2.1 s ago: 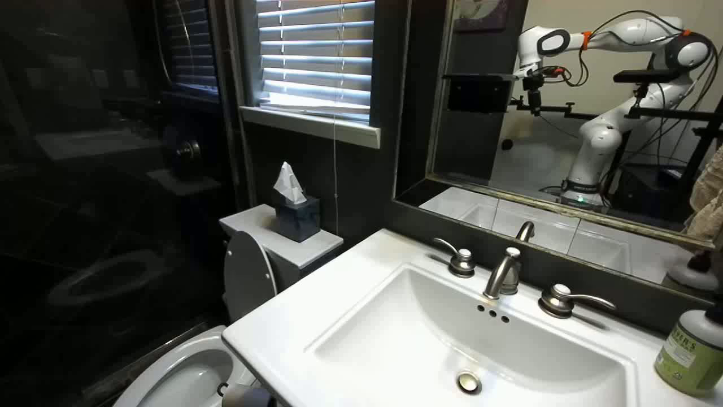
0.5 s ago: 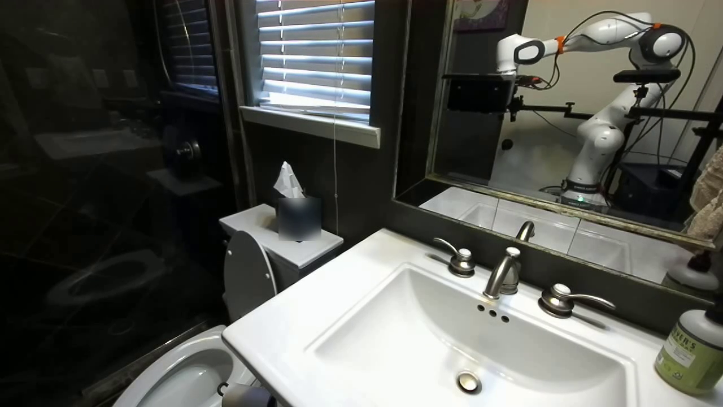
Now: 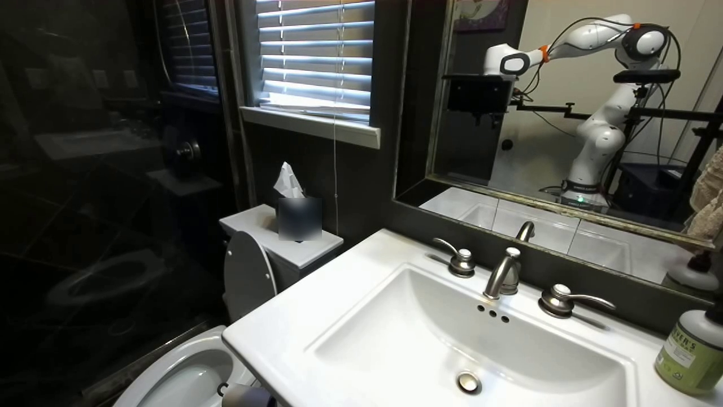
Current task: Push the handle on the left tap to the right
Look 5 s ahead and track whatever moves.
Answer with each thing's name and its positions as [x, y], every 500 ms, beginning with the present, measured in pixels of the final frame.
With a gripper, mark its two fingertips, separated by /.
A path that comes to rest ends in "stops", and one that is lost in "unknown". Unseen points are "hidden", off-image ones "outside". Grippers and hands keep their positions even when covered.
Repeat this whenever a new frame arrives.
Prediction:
gripper: outside [40, 313]/[24, 280] [155, 272]/[148, 244] [223, 257]/[223, 230] [257, 271]/[265, 244] [305, 256]/[312, 231] [323, 273]/[330, 248] [335, 290]/[341, 265] [336, 289]/[343, 265] [350, 276]/[354, 252] [371, 269]/[374, 244]

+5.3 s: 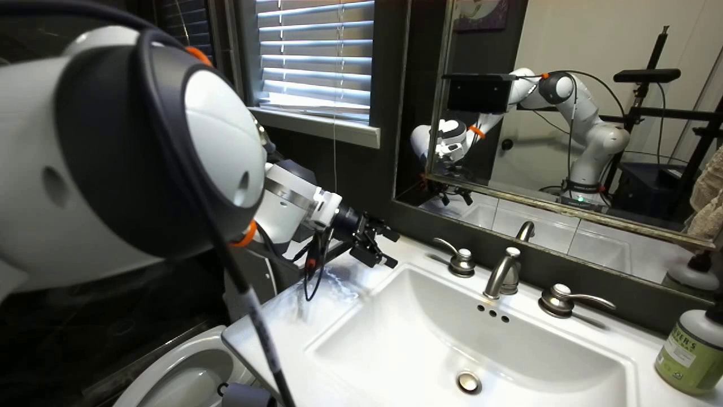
gripper: [393, 265]/[396, 240] [432, 268]/[434, 242] [429, 271]/[431, 247] [428, 269]/[430, 245] [432, 262]/[431, 240] [435, 258]/[431, 237] [439, 256]/[434, 236] [449, 260]/[443, 240] [448, 260]/[443, 240] [447, 259]/[442, 241] [470, 263]/[467, 246]

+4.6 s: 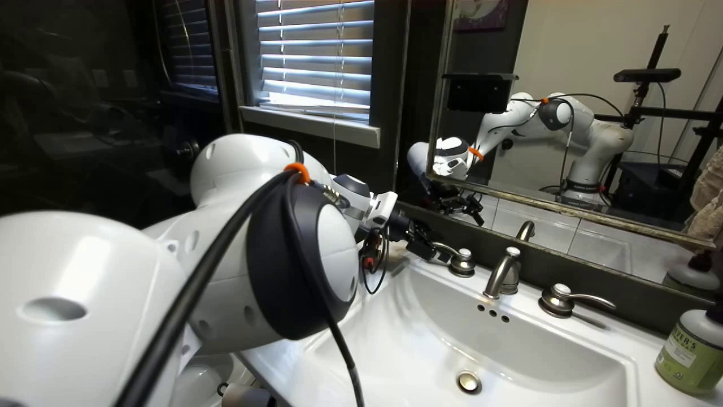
gripper: [448, 259]/[443, 241] [478, 266]/[475, 248] [480, 271]/[475, 253] [448, 263]/[442, 245] [433, 256]/[427, 238] [430, 253]/[422, 237] [427, 253]/[418, 240] [424, 255]/[415, 242] [424, 255]/[415, 242] [423, 255]/[414, 242] [394, 248]/[379, 239]

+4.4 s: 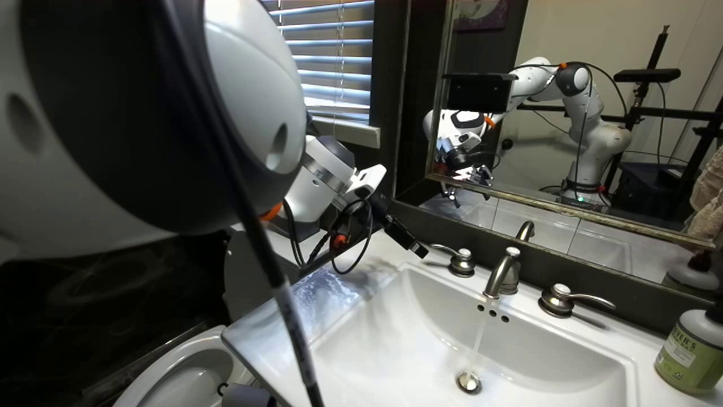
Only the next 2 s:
gripper: [424, 255]/[415, 242] [402, 249]/[389, 239] [367, 249]/[347, 245] [349, 252]/[320, 259] [333, 254]/[298, 264]

